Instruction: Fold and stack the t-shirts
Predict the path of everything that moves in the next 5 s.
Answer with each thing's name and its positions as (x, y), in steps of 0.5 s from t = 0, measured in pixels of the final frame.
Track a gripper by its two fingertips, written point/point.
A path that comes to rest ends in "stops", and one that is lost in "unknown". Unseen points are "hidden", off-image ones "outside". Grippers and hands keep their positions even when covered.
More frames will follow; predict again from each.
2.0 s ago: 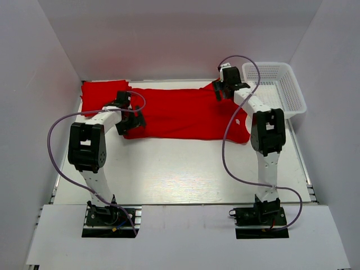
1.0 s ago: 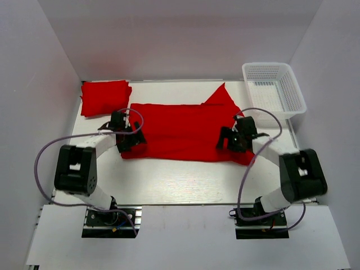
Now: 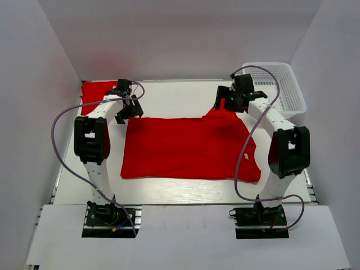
red t-shirt: (190, 146) (190, 146) (190, 146) (190, 146) (190, 146) (190, 146) (190, 146) (191, 147) (191, 148) (191, 152) (191, 154)
robot's left gripper: (124, 122)/(139, 116) (125, 125)/(136, 121) (133, 119)/(134, 118) (135, 119)/(135, 119) (135, 119)/(135, 119) (134, 120)/(134, 120) (134, 120)/(134, 120) (133, 123)/(133, 123) (131, 125)/(131, 125) (129, 133)/(129, 133) (128, 136)/(128, 136)
robot's right gripper: (214, 108)/(230, 109) (215, 107)/(231, 110) (214, 111)/(229, 114) (217, 103)/(229, 105) (218, 102)/(228, 103) (219, 103)/(228, 104) (221, 104)/(221, 104) (222, 109)/(222, 109) (228, 110)/(228, 110) (233, 130)/(233, 130) (236, 140)/(236, 140)

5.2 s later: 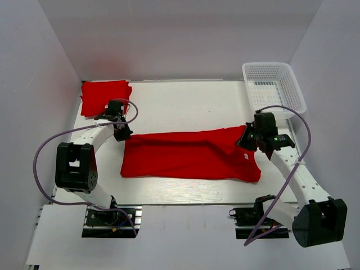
red t-shirt: (191, 154) (191, 156) (191, 156) (190, 157) (185, 161) (184, 162) (184, 162) (183, 154) (187, 145) stops
robot's left gripper: (128, 138)/(128, 138) (118, 153)/(134, 145) (123, 134)/(139, 126) (132, 148)/(145, 142) (124, 155)/(138, 149) (120, 138)/(138, 130) (135, 155)/(152, 150) (153, 172)/(171, 170) (171, 154)/(188, 156) (133, 139)/(152, 135) (126, 137)/(144, 131)
robot's right gripper: (236, 143)/(236, 143) (226, 162)/(236, 166) (218, 141)/(233, 146) (213, 148)/(228, 152) (230, 163)/(247, 169) (221, 140)/(237, 144) (212, 155)/(227, 159) (191, 108)/(203, 112) (189, 101)/(201, 101) (188, 112)/(203, 110) (188, 129)/(203, 129)

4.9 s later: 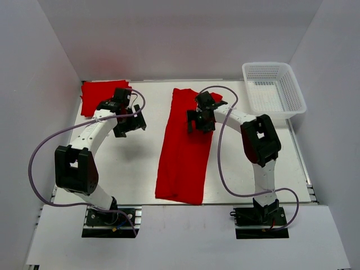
red t-shirt: (187, 145) (192, 131) (193, 128) (193, 128) (193, 128) (194, 129) (193, 132) (192, 127) (191, 120) (191, 116) (191, 115)
robot's left gripper: (126, 136)/(144, 129) (136, 147)/(153, 143) (155, 164)/(172, 165) (163, 170)/(180, 173) (168, 172)/(179, 174) (178, 177)/(178, 177) (170, 184)/(170, 184) (171, 169)/(171, 169) (171, 135)/(171, 135) (168, 122)/(168, 122) (170, 121)/(170, 121)
robot's right gripper: (189, 133)/(204, 132) (189, 111)/(203, 112) (203, 127)/(218, 126) (210, 161)/(225, 162) (210, 168)/(223, 170) (216, 173)/(217, 173) (216, 176)/(216, 176) (215, 167)/(215, 167) (211, 145)/(211, 145) (210, 127)/(210, 127) (210, 122)/(210, 122)

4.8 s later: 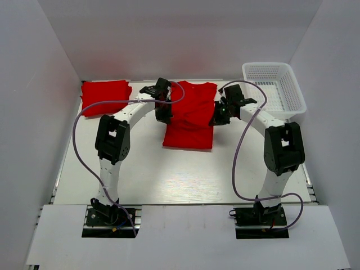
robot's left gripper: (169, 123)/(169, 123) (170, 119)/(170, 119) (158, 96)/(174, 92) (152, 128)/(169, 126) (162, 134)/(177, 134) (158, 137)/(173, 139) (155, 140)/(171, 141) (152, 143)/(168, 144) (149, 145)/(166, 146) (148, 143)/(165, 144) (153, 137)/(169, 138)
robot's right gripper: (210, 124)/(210, 124) (209, 120)/(209, 120) (204, 97)/(218, 99) (197, 122)/(210, 120) (179, 134)/(191, 131) (176, 123)/(188, 120) (178, 103)/(191, 99) (183, 115)/(192, 101) (187, 121)/(195, 108) (189, 101)/(203, 93) (200, 132)/(215, 130)

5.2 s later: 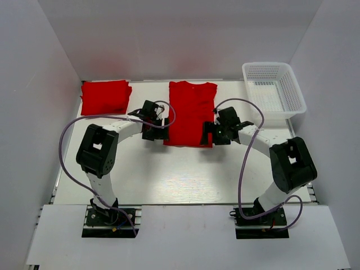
red t-shirt: (191, 115) (191, 115) (191, 115) (194, 127) (195, 123) (196, 120) (196, 117) (196, 115) stops
robot's left gripper: (154, 139)/(169, 140) (160, 140)/(169, 140) (167, 143)/(167, 143) (166, 150)/(166, 150) (171, 125)/(171, 125) (176, 102)/(176, 102) (176, 97)/(176, 97) (174, 95)/(180, 94) (165, 93)/(179, 91) (171, 109)/(185, 109) (180, 108)/(184, 109)
robot's right gripper: (201, 144)/(215, 143) (201, 145)/(215, 146) (208, 147)/(208, 147) (216, 155)/(216, 155) (219, 140)/(219, 140) (222, 117)/(222, 117) (221, 107)/(221, 107) (218, 102)/(219, 102) (213, 92)/(226, 93) (217, 102)/(230, 102) (222, 110)/(237, 109)

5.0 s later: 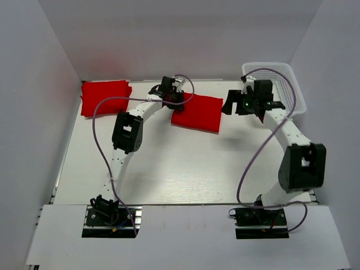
red t-shirt: (198, 113) (199, 113) (175, 107) (151, 96) (130, 85) (118, 79) (112, 77) (106, 82) (105, 89) (102, 93) (102, 93)
robot's left gripper: (181, 108)/(184, 109) (183, 107)/(183, 107) (165, 96)/(166, 97) (140, 81)/(141, 81) (119, 71)/(121, 71) (113, 69)/(114, 69) (103, 66)/(105, 66) (94, 74)/(95, 74) (85, 83)/(87, 83) (68, 84)/(86, 80) (102, 85)/(120, 82)
robot's right gripper: (222, 110)/(237, 109) (238, 115)/(256, 115) (239, 118)/(257, 118) (237, 117)/(255, 118) (236, 113)/(254, 113) (234, 112)/(251, 113) (233, 112)/(250, 114) (231, 110)/(247, 112) (228, 110)/(243, 113) (227, 110)/(243, 113) (228, 113)/(244, 115)

